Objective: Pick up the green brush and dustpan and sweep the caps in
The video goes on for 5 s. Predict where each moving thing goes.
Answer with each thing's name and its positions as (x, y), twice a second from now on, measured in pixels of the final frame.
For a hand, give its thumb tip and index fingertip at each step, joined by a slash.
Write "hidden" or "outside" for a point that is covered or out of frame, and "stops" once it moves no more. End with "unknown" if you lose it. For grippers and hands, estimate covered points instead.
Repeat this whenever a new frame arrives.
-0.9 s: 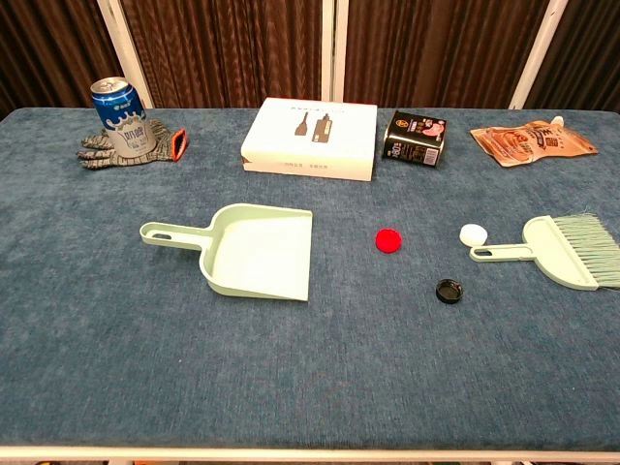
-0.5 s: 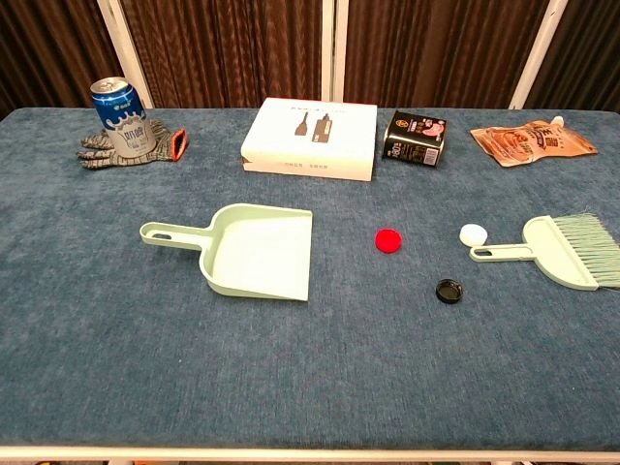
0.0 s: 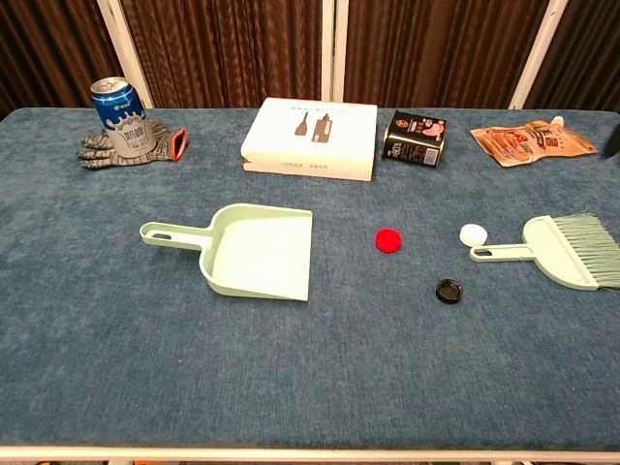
green brush: (562, 252) (562, 252) (562, 252) (562, 252) (566, 248) (594, 164) (612, 114) (607, 125) (602, 138) (586, 158) (524, 200)
left hand: outside outside outside outside outside outside (88, 225)/(111, 183) (151, 253)/(172, 216) (169, 248)/(183, 222) stops
right hand: (618, 196)/(605, 155) (559, 247)/(531, 213) (530, 265)/(503, 237) (516, 266)/(491, 242) (514, 263)/(495, 244) (556, 165)/(540, 139) (581, 105)/(572, 71) (576, 119)/(566, 90) (573, 132)/(561, 105) (557, 149)/(544, 121) (489, 178)/(478, 152)

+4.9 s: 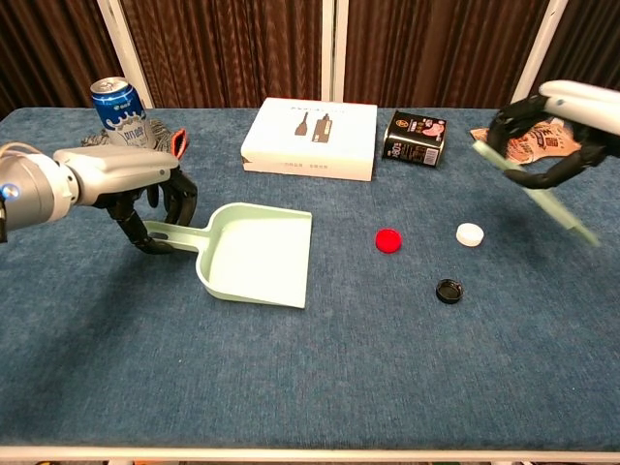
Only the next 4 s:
green brush: (541, 196) (460, 215) (387, 226) (376, 216) (438, 240) (393, 243) (335, 229) (307, 207) (415, 176)
green dustpan: (247, 253) (256, 253) (265, 254) (269, 256) (271, 253) (278, 254) (288, 256) stops
red bottle cap: (388, 240) (383, 240) (373, 240) (351, 241) (351, 241) (350, 241) (333, 244) (311, 248) (304, 245)
white bottle cap: (470, 234) (432, 243) (394, 251) (362, 260) (362, 260) (360, 260) (340, 267) (315, 272) (309, 268)
black bottle cap: (449, 291) (449, 291) (449, 291) (449, 291) (443, 291) (408, 290) (356, 294) (326, 294) (318, 289)
left hand: (171, 249)/(184, 225) (182, 246)/(193, 224) (191, 245)/(202, 224) (194, 247)/(206, 225) (197, 242)/(208, 222) (205, 243)/(215, 223) (214, 246)/(225, 225) (219, 249)/(230, 227) (212, 235)/(241, 197)
right hand: (506, 173)/(494, 147) (422, 194)/(411, 170) (349, 204)/(338, 181) (346, 184)/(334, 158) (410, 209)/(398, 182) (361, 210)/(354, 186) (302, 190)/(298, 169) (281, 167)/(278, 144) (383, 147)/(376, 121)

